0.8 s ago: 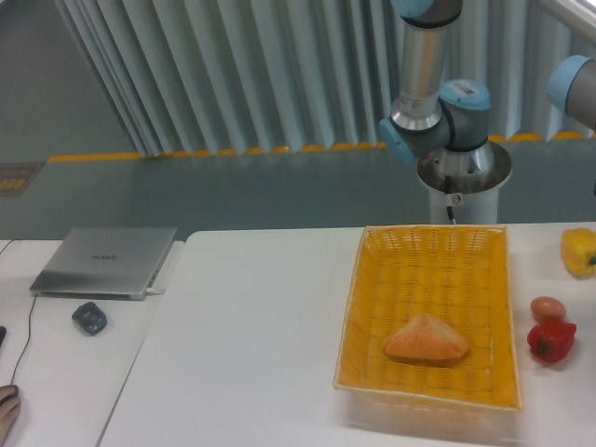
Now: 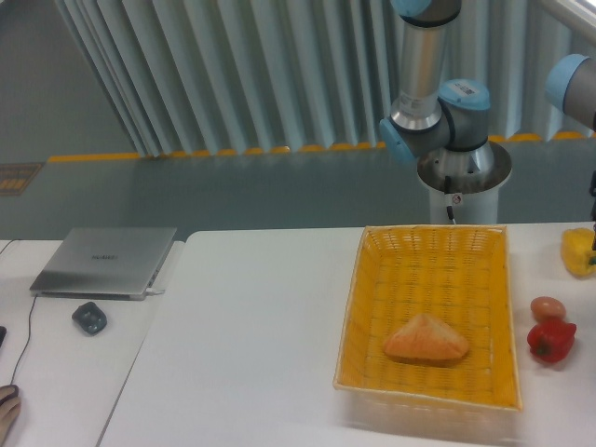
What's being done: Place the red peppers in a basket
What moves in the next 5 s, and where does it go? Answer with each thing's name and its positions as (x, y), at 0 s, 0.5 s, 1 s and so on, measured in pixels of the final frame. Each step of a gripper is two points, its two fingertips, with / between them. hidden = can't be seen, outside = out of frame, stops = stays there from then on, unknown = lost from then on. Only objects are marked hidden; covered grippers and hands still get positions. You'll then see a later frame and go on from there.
red pepper: (551, 341) (551, 341) (551, 341) (551, 341) (551, 341) (551, 341) (552, 341) (562, 337) (565, 308) (523, 277) (478, 257)
gripper: outside outside/(583, 259) outside/(550, 283) (592, 325)/(541, 296) (593, 343)/(543, 314) (578, 352)/(529, 322) (572, 355)/(532, 329) (569, 349)/(550, 338) (591, 320)/(570, 310) (512, 273)/(494, 263) (480, 260)/(465, 251)

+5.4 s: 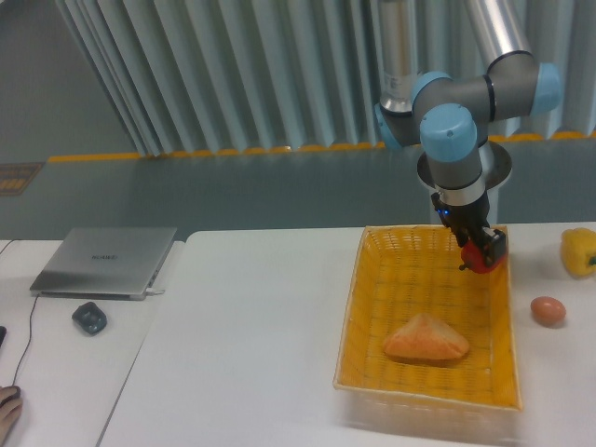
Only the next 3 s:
red pepper: (481, 254) (470, 261) (461, 265) stops
gripper: (484, 261)/(470, 251) (486, 267)/(454, 242) (484, 266)/(451, 240) (517, 272)/(486, 240) (593, 293)/(569, 255) outside outside

